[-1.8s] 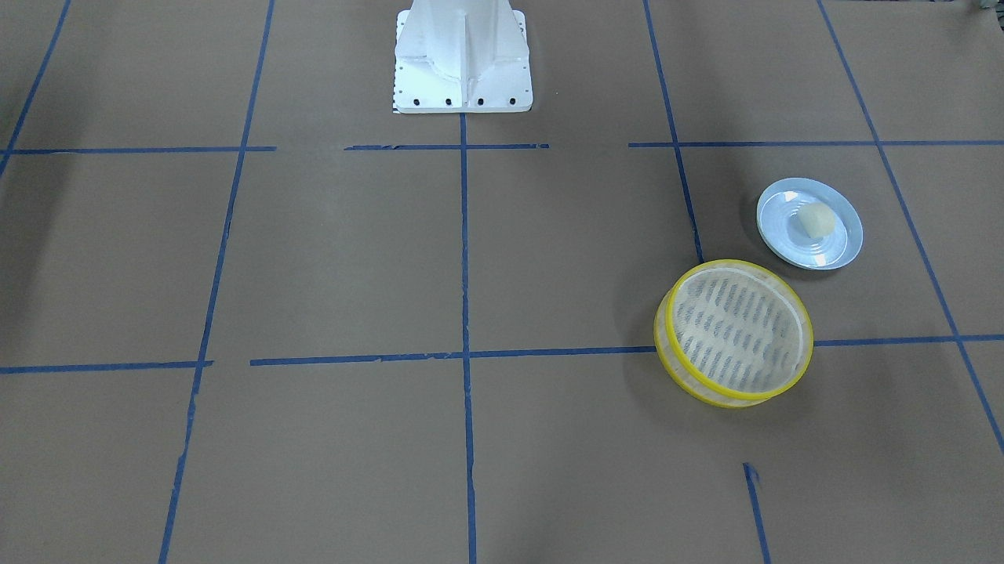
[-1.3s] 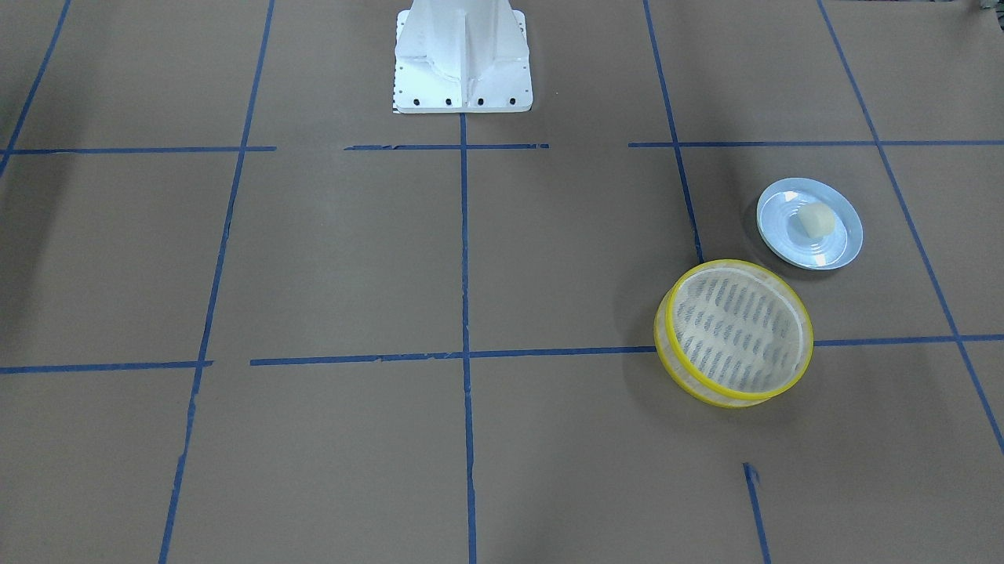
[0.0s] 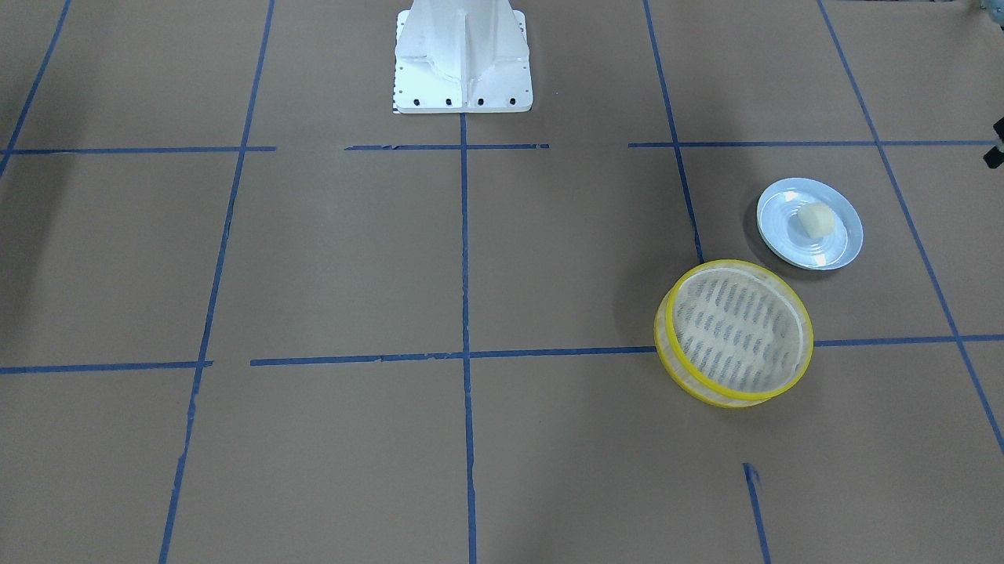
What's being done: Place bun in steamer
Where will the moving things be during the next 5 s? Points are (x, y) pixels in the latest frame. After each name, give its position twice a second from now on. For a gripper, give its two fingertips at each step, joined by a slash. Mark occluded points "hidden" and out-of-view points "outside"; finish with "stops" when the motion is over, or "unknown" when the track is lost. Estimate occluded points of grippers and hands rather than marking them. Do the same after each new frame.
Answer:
white bun: (816, 221) (816, 221) (816, 221) (816, 221) (816, 221) (816, 221) (817, 218) (820, 212) (824, 206) (835, 221) (852, 249)
robot's left gripper: (997, 166)/(936, 165) (917, 182)/(866, 184) (876, 206)/(830, 209) (853, 216)/(806, 220) (850, 219)/(803, 223) (843, 216)/(800, 219) (825, 220)/(811, 221) (822, 220)/(813, 221) (819, 211)/(810, 211) (872, 204)/(862, 205) (887, 233)/(875, 233)

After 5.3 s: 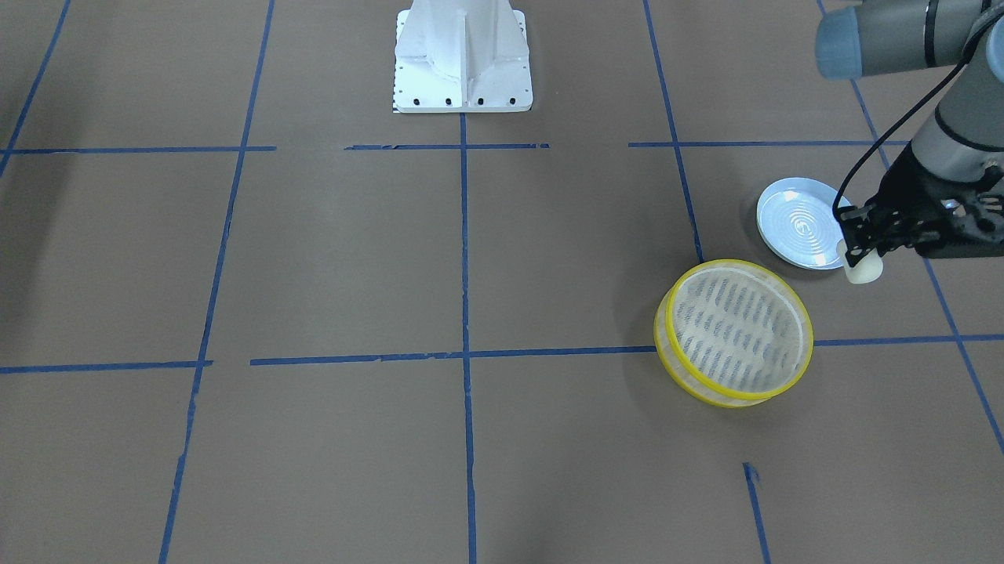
white bun: (863, 266) (827, 281) (791, 296) (756, 311) (743, 314) (733, 317) stops
robot's left gripper: (858, 269)/(844, 270) (775, 307)/(763, 307) (757, 315)/(744, 315) (751, 319)/(738, 319) (746, 318)/(731, 318) (745, 316)/(721, 316) (756, 317)/(711, 316) (801, 321)/(741, 320) (944, 293)/(866, 282) outside outside

